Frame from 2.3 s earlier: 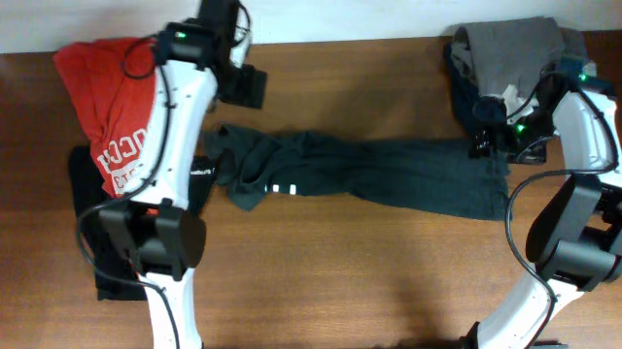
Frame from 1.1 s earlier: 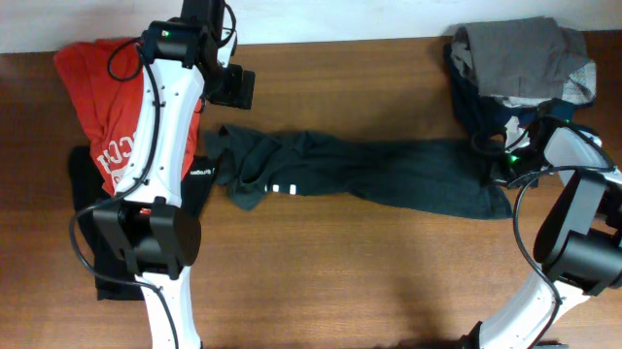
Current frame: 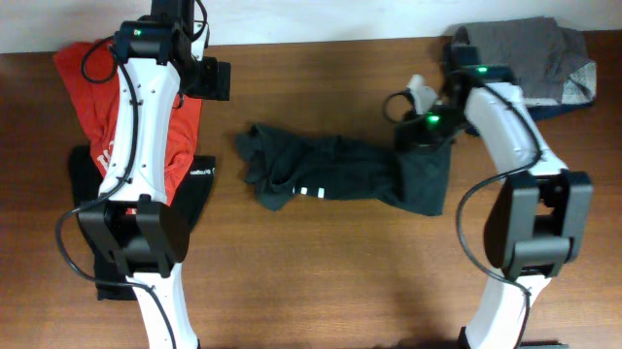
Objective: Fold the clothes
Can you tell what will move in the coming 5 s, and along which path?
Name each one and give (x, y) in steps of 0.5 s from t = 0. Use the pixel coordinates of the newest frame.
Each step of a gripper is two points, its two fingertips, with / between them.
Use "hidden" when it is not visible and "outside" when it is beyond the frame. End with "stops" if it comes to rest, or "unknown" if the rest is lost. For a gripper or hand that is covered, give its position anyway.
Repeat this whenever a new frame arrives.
dark T-shirt with white letters: (345, 172) (341, 171) (341, 170) (342, 170) (345, 169) (339, 168) (319, 162) (332, 163) (351, 168) (357, 165) (362, 164)
robot's left gripper: (172, 87)/(221, 90) (173, 87)/(222, 90) (216, 131)/(257, 132) (240, 161)/(273, 163) (273, 172)/(289, 174) (261, 165)/(262, 165) (246, 151)/(248, 151) (290, 142)/(292, 142) (329, 147)/(330, 148) (344, 137)/(354, 145) (359, 128)/(393, 158)
robot's right gripper: (394, 146)/(397, 146) (357, 162)/(382, 159) (383, 150)/(410, 151) (388, 154)/(415, 153) (404, 144)/(422, 144) (415, 137)/(415, 137) (376, 168)/(376, 168) (375, 182)/(375, 182) (389, 153)/(390, 153) (482, 105)/(482, 105) (491, 106)/(491, 106)

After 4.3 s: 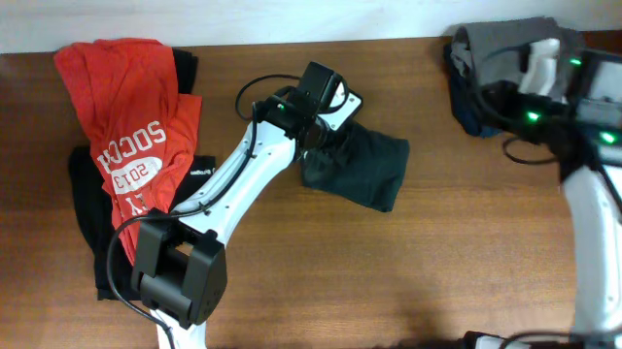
dark T-shirt with white letters: (355, 166) (360, 164) (364, 163) stops
robot's left gripper: (331, 138)/(333, 139) (366, 146)/(394, 173) (294, 38)/(341, 59) (232, 47)/(281, 56) (231, 57)/(280, 67) (232, 63)/(280, 72) (229, 62)/(277, 72) (194, 56)/(245, 64) (172, 61)/(224, 66) stops
robot's right gripper: (466, 94)/(466, 95) (491, 105)/(491, 105) (458, 115)/(468, 118) (332, 151)/(357, 134) (346, 137)/(355, 131) (384, 136)/(384, 136) (404, 146)/(427, 149) (352, 133)/(374, 131) (318, 153)/(339, 157) (322, 155)/(343, 159) (336, 161)/(337, 161)

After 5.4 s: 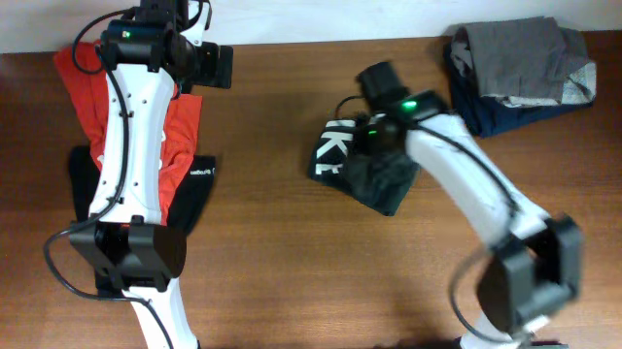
dark T-shirt with white letters: (367, 164) (376, 168) (381, 172) (374, 172) (374, 172) (374, 172) (375, 168) (376, 168) (377, 168) (380, 169) (385, 172)
robot's right gripper: (368, 151)/(368, 152) (412, 190)/(412, 190) (411, 206)/(423, 209) (394, 157)/(419, 157) (393, 146)/(416, 147) (396, 145)/(403, 143) (423, 119)/(439, 118) (402, 145)/(428, 153) (394, 144)/(414, 146) (406, 168)/(407, 168) (410, 164)/(440, 174)

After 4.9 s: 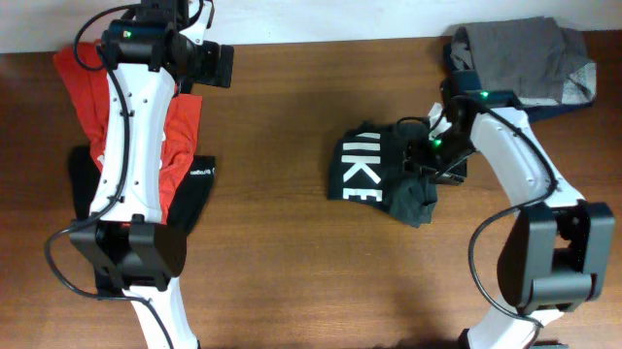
dark T-shirt with white letters: (385, 172) (384, 171) (367, 166) (380, 131) (438, 51) (500, 13) (529, 31) (537, 44) (537, 47) stops
robot's left gripper: (173, 61)/(224, 69) (173, 62)/(224, 69) (173, 62)/(224, 70) (173, 64)/(224, 72) (173, 65)/(224, 73) (173, 63)/(224, 71) (172, 54)/(224, 62) (172, 52)/(224, 60) (172, 52)/(224, 60) (172, 44)/(224, 52) (172, 44)/(224, 51)
robot's right gripper: (401, 171)/(430, 180) (410, 165)/(435, 179) (389, 169)/(397, 176) (394, 131)/(394, 132) (441, 35)/(441, 36) outside (541, 27)/(541, 28) (527, 53)/(527, 75) (612, 37)/(606, 60) (560, 42)/(566, 35) (566, 55)/(578, 83)

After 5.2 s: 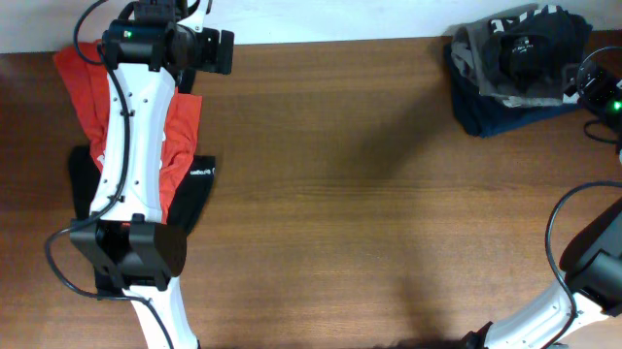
robot's right gripper: (565, 68)/(593, 89) (545, 14)/(602, 11) (518, 72)/(560, 79) (548, 51)/(595, 60) (539, 40)/(596, 34) (371, 114)/(403, 83) (427, 88)/(486, 71) (440, 196)/(494, 187) (433, 214)/(484, 206) stops

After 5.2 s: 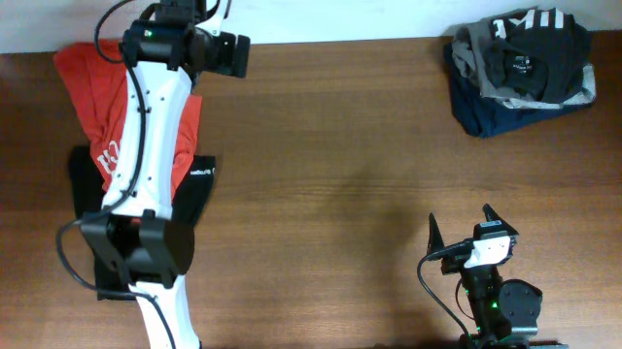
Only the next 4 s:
robot's left gripper: (191, 44)/(241, 54) (134, 23)/(202, 33) (146, 178)/(203, 180) (156, 222)/(209, 222) stops

